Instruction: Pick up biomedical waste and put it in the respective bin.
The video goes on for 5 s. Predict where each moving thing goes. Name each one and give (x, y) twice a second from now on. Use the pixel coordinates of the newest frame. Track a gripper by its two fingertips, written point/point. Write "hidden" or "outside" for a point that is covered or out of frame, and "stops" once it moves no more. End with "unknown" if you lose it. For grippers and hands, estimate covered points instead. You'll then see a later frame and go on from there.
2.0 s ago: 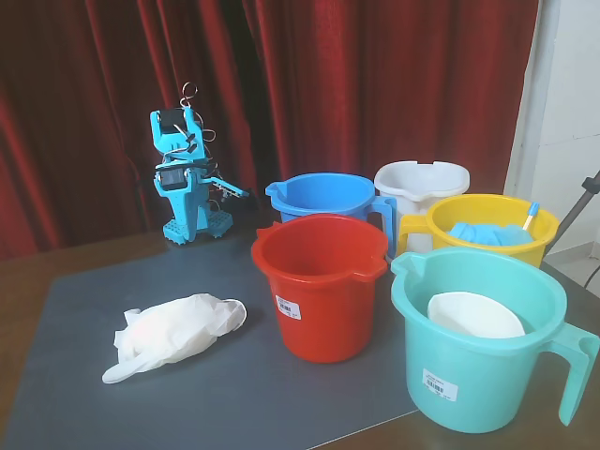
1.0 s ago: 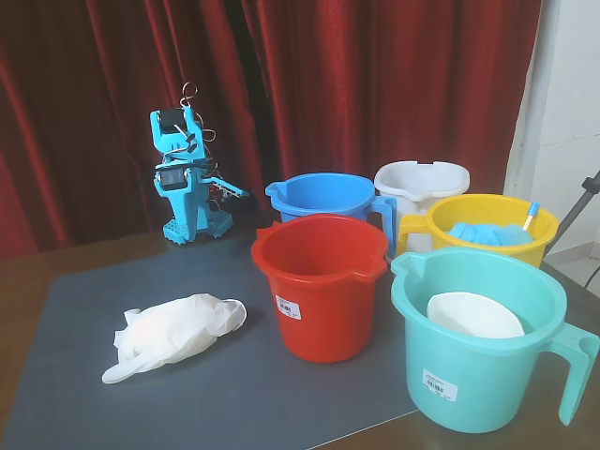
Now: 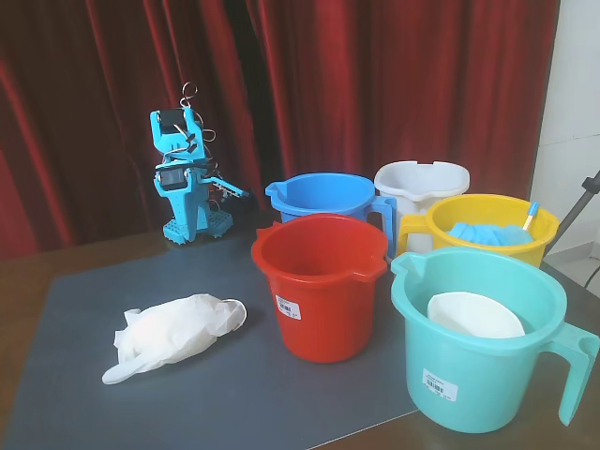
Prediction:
gripper: (194, 242)/(194, 242) (194, 242)/(194, 242) (194, 242)/(194, 242) (194, 242)/(194, 242) (169, 214)/(169, 214) (153, 232)/(153, 232) (163, 290)/(141, 327) (163, 286)/(134, 330) (169, 322)/(149, 372) (181, 359)/(172, 392) (169, 370)/(168, 374)

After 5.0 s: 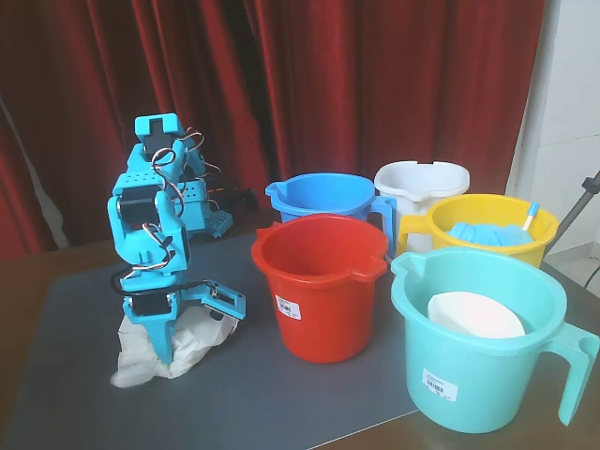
white latex glove: (172, 339) (168, 347) (152, 293) (207, 208) (312, 161) (345, 169) (331, 210) (325, 230) (328, 254) (330, 277) (332, 292)
gripper: (169, 370)/(168, 374) (151, 377)/(150, 378) (133, 297)/(131, 298) (189, 203)/(187, 202) (318, 160)/(317, 161) (352, 177)/(351, 178) (319, 206)/(318, 207) (301, 228)/(276, 234) (318, 223)/(293, 230) (207, 31)/(207, 31) (178, 113)/(178, 113)

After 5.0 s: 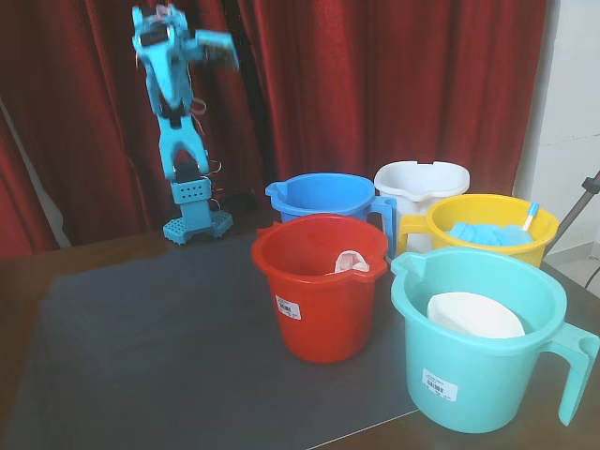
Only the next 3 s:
gripper: (177, 120)/(177, 120) (184, 218)/(184, 218) (192, 242)/(192, 242) (182, 243)/(182, 243) stops

